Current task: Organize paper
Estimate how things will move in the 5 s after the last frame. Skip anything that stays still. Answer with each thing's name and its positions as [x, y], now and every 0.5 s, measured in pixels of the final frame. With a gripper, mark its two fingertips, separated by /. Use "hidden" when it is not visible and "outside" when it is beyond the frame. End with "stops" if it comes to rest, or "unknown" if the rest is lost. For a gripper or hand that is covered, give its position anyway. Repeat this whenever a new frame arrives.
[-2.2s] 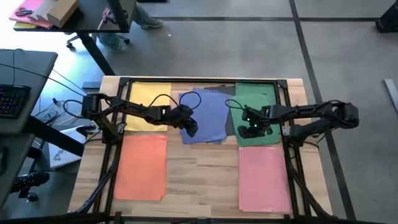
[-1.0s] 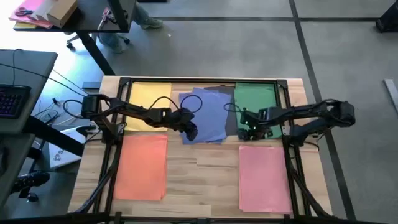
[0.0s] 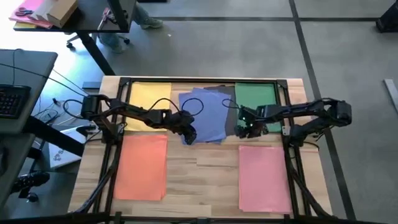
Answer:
blue paper sheet: [202, 117] [202, 117] [202, 117] [201, 116] [200, 117] [198, 118] [198, 117] [198, 117] [198, 117] [201, 120] [203, 139]
left gripper: [187, 142]/[191, 140] [186, 142]/[189, 140] [186, 141]/[189, 140] [186, 141]/[188, 139] [186, 142]/[188, 141] [182, 138]/[185, 137] [181, 144]/[183, 131] [192, 142]/[188, 129] [197, 139]/[192, 128] [198, 138]/[197, 133] [199, 159]/[198, 155]
right gripper: [238, 134]/[236, 130] [234, 146]/[231, 141] [228, 147]/[224, 135] [223, 147]/[216, 129] [220, 145]/[215, 128] [218, 141]/[213, 123] [213, 135]/[213, 116] [213, 134]/[213, 115] [214, 136]/[212, 116] [225, 126]/[223, 103] [231, 136]/[234, 113]

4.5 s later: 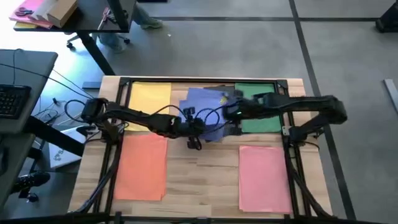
blue paper sheet: [201, 120] [203, 139] [205, 157] [207, 160] [204, 161] [201, 164] [200, 168] [199, 172] stops
left gripper: [198, 138]/[197, 133] [199, 159]/[198, 155] [199, 181]/[200, 177] [200, 185]/[201, 182] [198, 188]/[200, 185] [198, 191]/[200, 187] [198, 194]/[200, 191] [198, 198]/[201, 192] [193, 190]/[196, 180] [182, 166]/[181, 154] [180, 154]/[178, 141]
right gripper: [225, 126]/[223, 103] [231, 136]/[234, 113] [238, 146]/[245, 124] [242, 152]/[252, 135] [241, 158]/[250, 143] [239, 162]/[247, 147] [238, 158]/[245, 144] [235, 156]/[242, 142] [235, 157]/[242, 142] [240, 154]/[245, 140] [244, 145]/[249, 131]

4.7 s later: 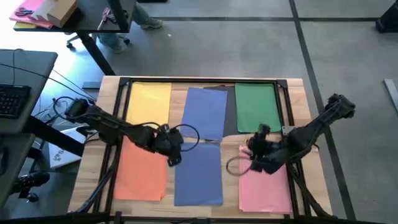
blue paper sheet: [198, 174] [198, 174] [198, 174] [198, 174] [198, 174] [198, 174] [198, 174] [198, 174] [198, 174] [197, 178] [195, 181]
left gripper: [178, 157]/[175, 144] [181, 152]/[180, 138] [184, 148]/[184, 133] [186, 145]/[187, 130] [184, 145]/[186, 129] [183, 144]/[186, 129] [183, 145]/[186, 130] [184, 145]/[185, 130] [185, 144]/[185, 130] [185, 142]/[185, 131] [183, 140]/[184, 134]
right gripper: [241, 153]/[247, 139] [245, 140]/[251, 125] [249, 126]/[255, 111] [252, 118]/[257, 102] [250, 119]/[255, 103] [239, 119]/[245, 104] [230, 112]/[231, 103] [221, 105]/[219, 101] [219, 100]/[216, 96] [217, 102]/[214, 98] [220, 111]/[218, 103]

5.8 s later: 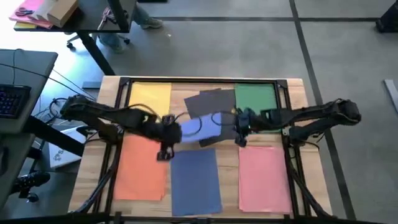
blue paper sheet: [198, 128] [196, 150] [193, 171] [196, 175] [199, 177] stops
left gripper: [177, 142]/[177, 138] [179, 170]/[180, 167] [181, 198]/[183, 195] [180, 200]/[182, 196] [180, 200]/[183, 196] [181, 200]/[184, 195] [181, 201]/[185, 193] [182, 202]/[187, 192] [183, 203]/[189, 191] [197, 177]/[199, 164] [202, 138]/[203, 128]
right gripper: [236, 138]/[235, 117] [241, 154]/[239, 134] [246, 169]/[244, 151] [246, 170]/[245, 151] [245, 169]/[245, 150] [244, 168]/[244, 150] [242, 170]/[242, 151] [239, 172]/[238, 154] [237, 175]/[235, 156] [241, 159]/[238, 140] [245, 130]/[246, 109]

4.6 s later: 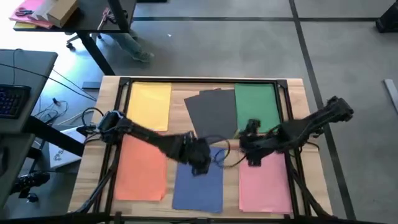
left gripper: [201, 168]/[201, 156] [203, 131]/[204, 121] [196, 126]/[197, 119] [188, 122]/[190, 116] [185, 118]/[187, 114] [186, 116]/[188, 112] [185, 123]/[188, 120] [187, 129]/[190, 125] [187, 130]/[190, 126] [187, 130]/[190, 126] [183, 127]/[186, 123]
right gripper: [242, 153]/[239, 134] [246, 124]/[248, 103] [234, 119]/[234, 104] [223, 114]/[220, 105] [214, 110]/[209, 105] [207, 108]/[203, 103] [216, 114]/[212, 111] [224, 120]/[220, 118] [217, 122]/[213, 119] [223, 117]/[219, 115] [222, 118]/[218, 115]

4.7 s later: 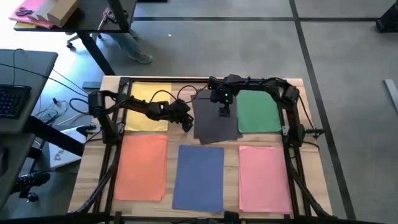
dark gray paper sheets: [216, 116] [210, 118] [205, 119] [201, 121] [201, 120] [201, 119] [201, 117] [201, 108] [201, 104] [200, 95] [199, 98]
left gripper: [187, 130]/[190, 126] [181, 125]/[184, 121] [175, 120]/[178, 117] [169, 117]/[172, 113] [166, 119]/[169, 115] [162, 121]/[165, 118] [162, 125]/[165, 122] [162, 127]/[165, 124] stops
right gripper: [226, 115]/[221, 113] [220, 120]/[216, 117] [214, 124]/[210, 122] [209, 129]/[205, 127] [209, 135]/[205, 133] [208, 141]/[204, 138] [208, 150]/[203, 148] [204, 140]/[200, 137] [197, 143]/[193, 140] [194, 131]/[190, 128] [199, 125]/[195, 122]

